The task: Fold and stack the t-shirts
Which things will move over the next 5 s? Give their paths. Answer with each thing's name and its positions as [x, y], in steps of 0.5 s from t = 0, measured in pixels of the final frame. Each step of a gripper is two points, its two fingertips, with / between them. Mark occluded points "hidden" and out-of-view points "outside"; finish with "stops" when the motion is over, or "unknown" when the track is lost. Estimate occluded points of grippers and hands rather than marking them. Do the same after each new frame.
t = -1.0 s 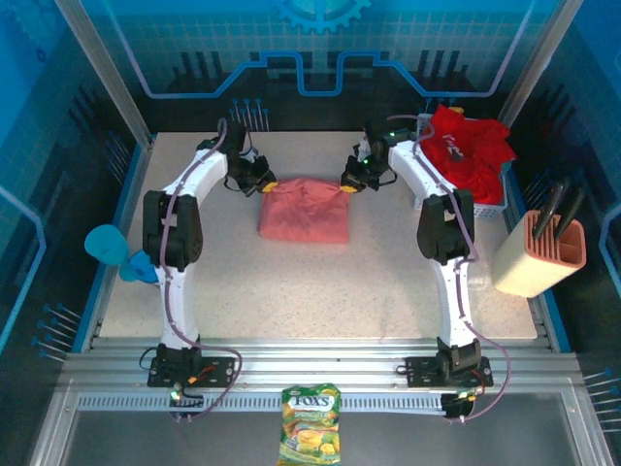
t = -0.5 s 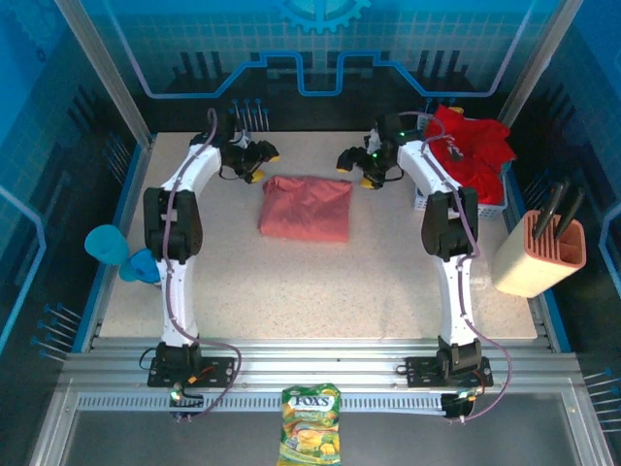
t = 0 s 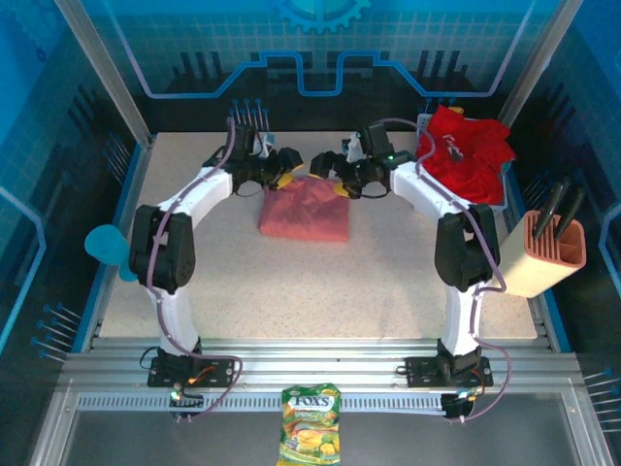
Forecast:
robot's left gripper: [291, 177]/[302, 164] [297, 184]/[306, 171] [270, 169]/[279, 156] [290, 167]/[300, 156] [291, 200]/[302, 189] [276, 162]/[293, 152] [255, 187]/[273, 180] [256, 191]/[274, 185] [262, 205]/[278, 198] [269, 207]/[281, 201] [277, 205]/[281, 203]
robot's right gripper: [311, 174]/[333, 189] [303, 181]/[320, 199] [312, 172]/[328, 191] [311, 159]/[325, 180] [318, 160]/[331, 180] [320, 140]/[332, 159] [341, 166]/[362, 179] [357, 206]/[383, 217] [360, 211]/[386, 221] stops

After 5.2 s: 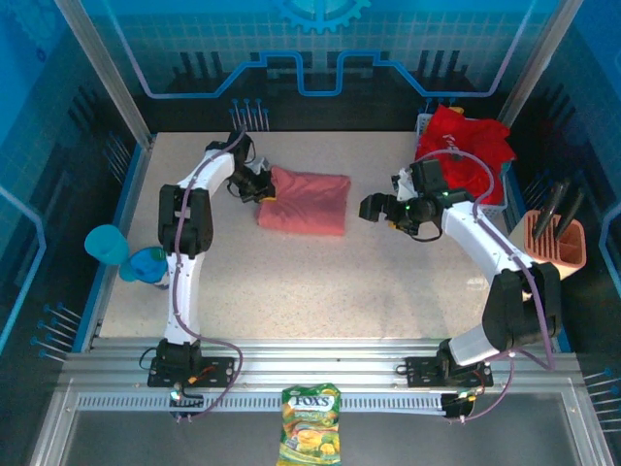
folded pink t-shirt: [304, 202] [270, 196] [228, 190] [206, 188] [199, 191] [195, 190] stops
robot's left gripper: [273, 201]/[273, 200] [240, 190]/[241, 190] [193, 182]/[194, 182] [174, 182]/[175, 182] [163, 187]/[164, 187] [147, 183]/[171, 181] [166, 143]/[201, 144] [201, 171]/[236, 166] [202, 223]/[235, 222] [198, 227]/[230, 224] [196, 221]/[228, 217]
robot's right gripper: [362, 215]/[388, 225] [364, 223]/[391, 232] [362, 230]/[390, 239] [350, 231]/[379, 238] [340, 232]/[370, 237] [339, 236]/[369, 241] [339, 233]/[369, 238] [358, 220]/[390, 221] [393, 240]/[426, 232] [407, 231]/[441, 225] [399, 227]/[431, 220]

